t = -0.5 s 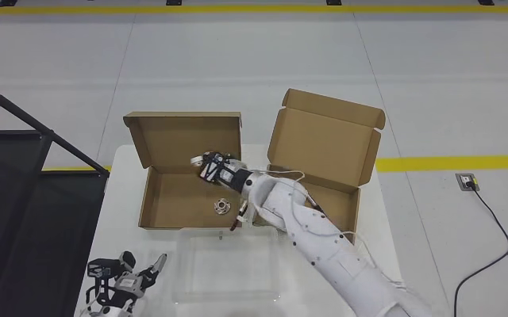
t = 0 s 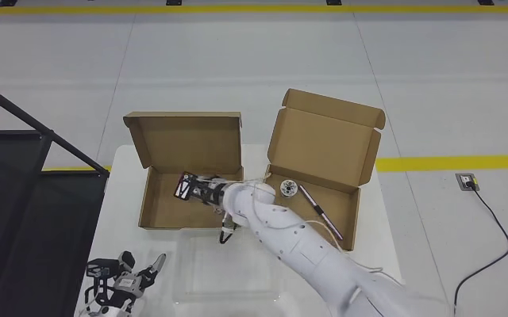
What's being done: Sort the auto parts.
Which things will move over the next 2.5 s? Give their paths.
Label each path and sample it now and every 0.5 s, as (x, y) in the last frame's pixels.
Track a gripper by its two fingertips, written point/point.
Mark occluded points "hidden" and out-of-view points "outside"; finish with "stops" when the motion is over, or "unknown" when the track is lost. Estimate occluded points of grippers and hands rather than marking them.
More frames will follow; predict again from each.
robot's left gripper: (123, 254)/(165, 256) (123, 255)/(165, 257) (124, 255)/(165, 257) (124, 255)/(165, 257) (127, 252)/(169, 256) (111, 244)/(155, 246)
robot's right gripper: (197, 187)/(197, 186) (201, 211)/(201, 210) (200, 219)/(205, 204) (187, 210)/(194, 193) (161, 218)/(166, 194) (191, 225)/(211, 175)

